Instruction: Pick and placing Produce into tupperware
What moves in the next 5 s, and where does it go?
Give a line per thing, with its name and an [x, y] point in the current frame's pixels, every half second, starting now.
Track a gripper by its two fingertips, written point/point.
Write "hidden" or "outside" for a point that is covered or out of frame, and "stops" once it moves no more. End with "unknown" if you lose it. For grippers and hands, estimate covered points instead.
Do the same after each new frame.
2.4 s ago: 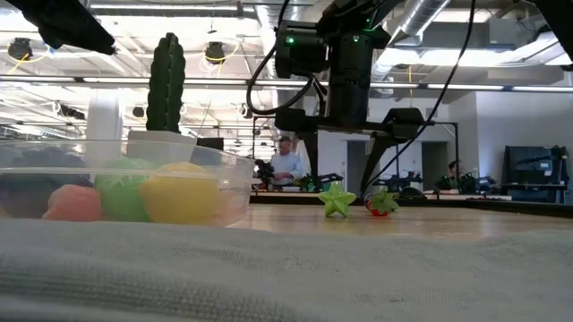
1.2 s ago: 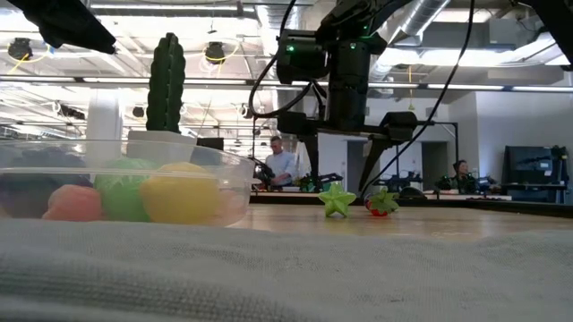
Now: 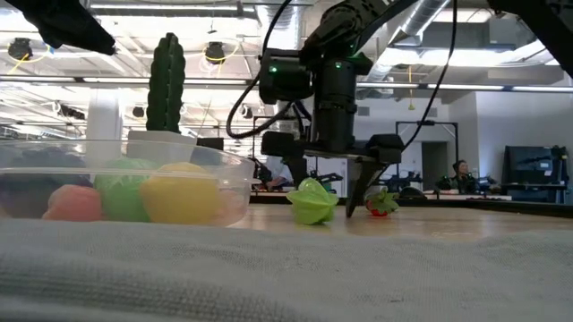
green toy starfruit: [312, 201] [313, 201] [314, 201] [314, 201] [314, 201] [315, 201] [315, 201] [314, 201] [314, 201] [303, 165] [285, 106]
robot's right gripper: [301, 212]/[348, 216] [283, 204]/[332, 213] [271, 199]/[322, 212] [277, 200]/[329, 213] [283, 202]/[336, 215] [290, 205]/[338, 215] [292, 205]/[334, 214] [292, 205]/[333, 214] [292, 204]/[333, 213] [292, 181]/[332, 192] [265, 99]/[299, 122]

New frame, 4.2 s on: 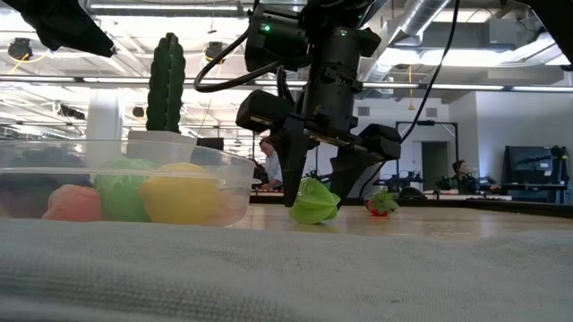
green toy starfruit: [314, 201] [296, 141] [268, 93] [239, 64] [214, 58] [191, 79] [171, 108] [172, 113] [161, 141] [191, 173] [197, 180]
robot's right gripper: [292, 204]/[333, 213] [290, 152]/[327, 165] [245, 75]/[278, 104] [215, 41]/[248, 81] [194, 21]/[230, 68] [152, 53]/[194, 105] [142, 85]/[188, 136] [140, 83]/[191, 139] [136, 60]/[197, 132] [253, 69]/[300, 103] [335, 131]/[376, 133]

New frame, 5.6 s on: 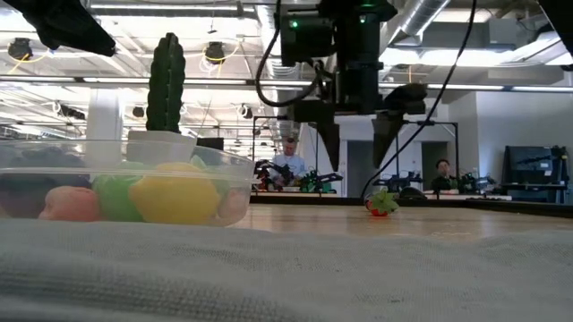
robot's right gripper: [337, 169]/[378, 166] [344, 165]/[379, 160] [365, 158]/[379, 156] [377, 157]/[367, 159] [389, 187]/[373, 187] [380, 201]/[366, 198] [378, 201]/[365, 197] [386, 201]/[369, 199] [388, 212]/[373, 208] [390, 212]/[378, 209] [390, 211]/[383, 210]

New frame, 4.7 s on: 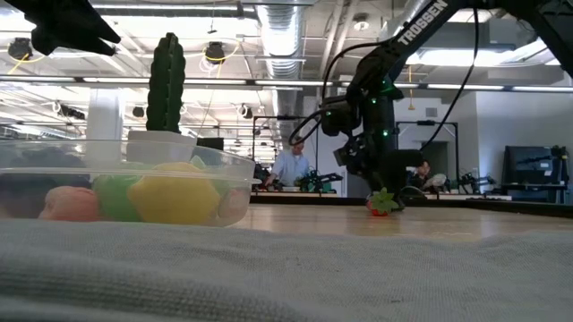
purple toy eggplant: [385, 202] [386, 202] [387, 201] [381, 195] [360, 179] [334, 156] [311, 131] [273, 90] [226, 48] [176, 41] [147, 59]
robot's left gripper: [115, 52]/[120, 42] [115, 52]/[120, 42] [115, 52]/[120, 42] [115, 53]/[119, 43] [115, 53]/[119, 43] [114, 53]/[119, 44] [114, 54]/[118, 45] [107, 62]/[110, 53] [103, 65]/[104, 56] stops
robot's right gripper: [391, 212]/[381, 210] [390, 212]/[383, 210] [394, 211]/[387, 210] [386, 205]/[381, 203] [361, 188]/[359, 188] [333, 159]/[332, 164] [312, 134]/[311, 142] [271, 90]/[273, 105] [216, 34]/[224, 58] [165, 36]/[181, 66] [121, 37]/[143, 72]

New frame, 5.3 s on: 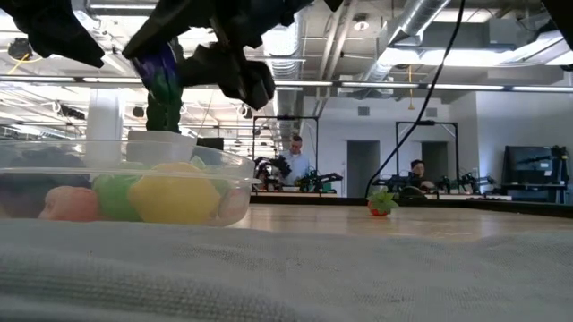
purple toy eggplant: [157, 70] [158, 81] [148, 123] [134, 135] [120, 147] [107, 158] stops
robot's right gripper: [131, 50]/[154, 85] [134, 69]/[160, 104] [118, 104]/[148, 139] [110, 87]/[151, 142] [191, 73]/[223, 111] [322, 131]/[349, 132] [341, 146]/[374, 143] [362, 177]/[393, 172] [369, 196]/[401, 190] [369, 210]/[402, 205] [363, 213]/[396, 209]

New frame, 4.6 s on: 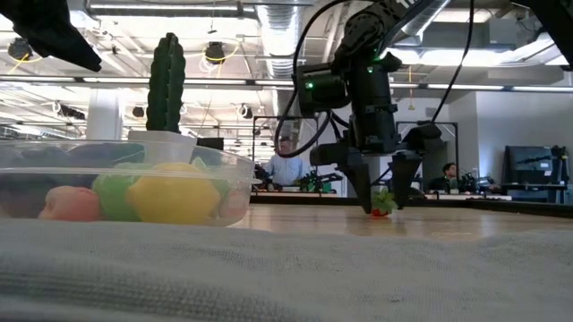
red toy strawberry: [382, 203] [381, 203] [380, 203] [380, 204] [377, 204] [377, 204] [377, 205] [376, 205] [372, 205] [368, 205] [363, 205]
robot's right gripper: [368, 212]/[401, 208] [363, 213]/[396, 209] [362, 213]/[394, 209] [362, 213]/[388, 210] [359, 212]/[382, 211] [357, 213]/[387, 212] [361, 214]/[387, 213] [358, 213]/[386, 213] [355, 213]/[379, 213] [350, 213]/[374, 213] [348, 212]/[374, 213]

